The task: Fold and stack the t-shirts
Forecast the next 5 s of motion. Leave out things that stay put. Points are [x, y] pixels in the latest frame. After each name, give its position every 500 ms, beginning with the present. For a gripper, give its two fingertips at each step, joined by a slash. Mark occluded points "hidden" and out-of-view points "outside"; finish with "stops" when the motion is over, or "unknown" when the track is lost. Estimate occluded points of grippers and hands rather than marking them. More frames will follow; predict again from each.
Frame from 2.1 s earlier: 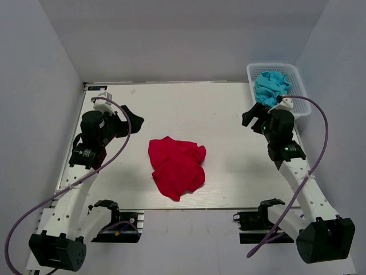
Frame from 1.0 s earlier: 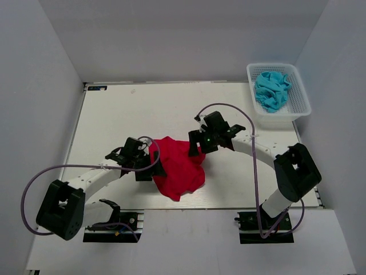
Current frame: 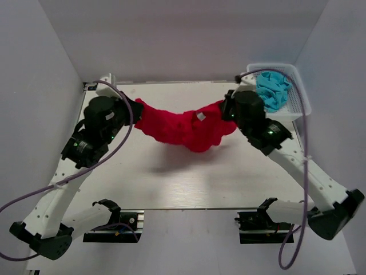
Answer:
red t-shirt: [186, 126] [185, 114] [182, 132] [180, 156] [179, 150] [178, 151] stops
robot's left gripper: [143, 104]/[143, 104] [93, 85]/[93, 85] [65, 74]/[65, 74] [135, 87]/[135, 87] [138, 95]/[152, 88] [142, 126]/[159, 119] [134, 164]/[150, 154] [132, 125]/[147, 118] [132, 127]/[149, 120] [130, 146]/[145, 139] [126, 139]/[142, 130]
robot's right gripper: [221, 105]/[221, 105] [286, 66]/[286, 66] [293, 66]/[293, 66] [232, 89]/[232, 89] [217, 90]/[232, 90] [208, 114]/[224, 114] [208, 134]/[223, 135] [197, 180]/[211, 175] [203, 163]/[221, 160] [228, 170]/[246, 172] [215, 138]/[232, 136]

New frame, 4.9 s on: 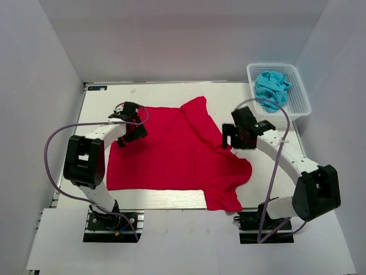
robot's left gripper: [126, 145]/[142, 137] [130, 127]/[145, 119] [128, 134]/[143, 126] [124, 134]/[139, 127] [124, 133]/[139, 126] [125, 131]/[140, 125] [125, 131]/[141, 125] [125, 131]/[141, 125] [126, 130]/[142, 125] [127, 130]/[143, 125] [122, 142]/[138, 134]
robot's right gripper: [224, 148]/[242, 149] [186, 121]/[200, 115] [187, 123]/[197, 119] [194, 122]/[194, 122] [213, 110]/[213, 110] [230, 98]/[240, 97] [199, 110]/[208, 107] [213, 106]/[213, 106] [226, 87]/[232, 88] [208, 99]/[224, 100] [216, 151]/[232, 155]

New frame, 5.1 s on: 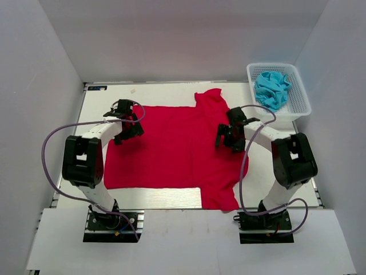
red t-shirt: [178, 149] [183, 139] [184, 130] [184, 129] [183, 130] [183, 132] [182, 136] [182, 135] [182, 128] [181, 123] [181, 120]
robot's left gripper: [122, 143]/[139, 135] [127, 128]/[142, 122] [120, 131]/[136, 122] [112, 173]/[124, 160] [120, 165]/[120, 165] [122, 166]/[122, 166] [121, 177]/[121, 177] [121, 163]/[121, 163] [117, 144]/[117, 144] [118, 138]/[118, 138] [112, 136]/[121, 123]
robot's right gripper: [216, 148]/[232, 152] [220, 125]/[235, 130] [218, 118]/[234, 121] [229, 154]/[246, 160] [233, 166]/[250, 175] [232, 182]/[232, 182] [235, 197]/[235, 197] [227, 158]/[227, 158] [227, 118]/[227, 118] [229, 99]/[229, 99] [228, 96]/[231, 98]

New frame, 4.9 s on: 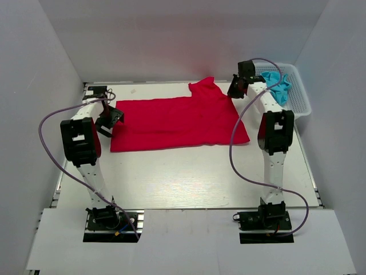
red t-shirt: [181, 120] [181, 120] [181, 120] [181, 142] [181, 148] [181, 148] [181, 148] [181, 147] [181, 147] [181, 157] [181, 158]
robot's left gripper: [113, 137]/[122, 123] [112, 124]/[123, 110] [128, 137]/[140, 125] [123, 164]/[136, 151] [110, 134]/[124, 121] [107, 138]/[119, 128] [108, 135]/[118, 126] [117, 126]/[117, 126] [115, 129]/[115, 129] [109, 144]/[109, 144] [97, 164]/[109, 149]
robot's right gripper: [229, 96]/[229, 96] [224, 101]/[239, 106] [220, 127]/[235, 132] [230, 161]/[244, 170] [224, 127]/[241, 133] [210, 93]/[225, 95] [204, 99]/[215, 101] [208, 103]/[208, 103] [216, 100]/[216, 100] [227, 132]/[227, 132] [224, 162]/[238, 163]

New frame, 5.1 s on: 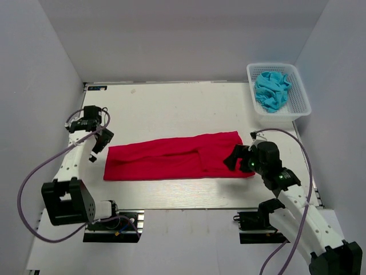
red t-shirt: [181, 158] [181, 158] [180, 153] [172, 146] [169, 148] [174, 147] [187, 145] [200, 141] [200, 141] [200, 141] [195, 150]
robot's left gripper: [95, 158]/[107, 143] [120, 158]/[132, 144] [120, 175]/[134, 163] [156, 204]/[174, 197] [150, 171]/[170, 165] [133, 167]/[153, 158] [148, 164]/[168, 158] [167, 186]/[185, 185] [180, 195]/[191, 196] [187, 196]/[187, 196] [186, 211]/[186, 211]
robot's right gripper: [224, 161]/[239, 162] [215, 158]/[230, 162] [215, 145]/[231, 152] [188, 103]/[201, 106] [176, 97]/[191, 96] [165, 147]/[179, 146] [193, 137]/[207, 139] [206, 151]/[222, 152] [213, 192]/[227, 197] [218, 200]/[218, 200] [217, 207]/[217, 207]

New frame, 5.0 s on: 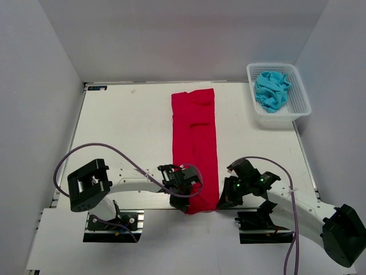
red t-shirt: [195, 150] [194, 138] [193, 131] [193, 127] [193, 127] [193, 127] [192, 130] [191, 137] [191, 139] [193, 138] [193, 137]
robot's left gripper: [186, 211]/[186, 211] [185, 180]/[185, 180] [183, 141]/[183, 141] [182, 130]/[182, 130] [170, 119]/[186, 113] [163, 150]/[179, 145] [170, 160]/[177, 158] [176, 169]/[176, 169] [177, 160]/[177, 160] [173, 136]/[173, 136] [168, 132]/[168, 132]
robot's right gripper: [217, 207]/[217, 207] [214, 174]/[214, 174] [213, 142]/[213, 142] [212, 130]/[212, 130] [201, 115]/[214, 119] [208, 145]/[223, 150] [209, 159]/[217, 162] [213, 168]/[213, 168] [218, 152]/[218, 152] [213, 117]/[213, 117] [204, 112]/[204, 112]

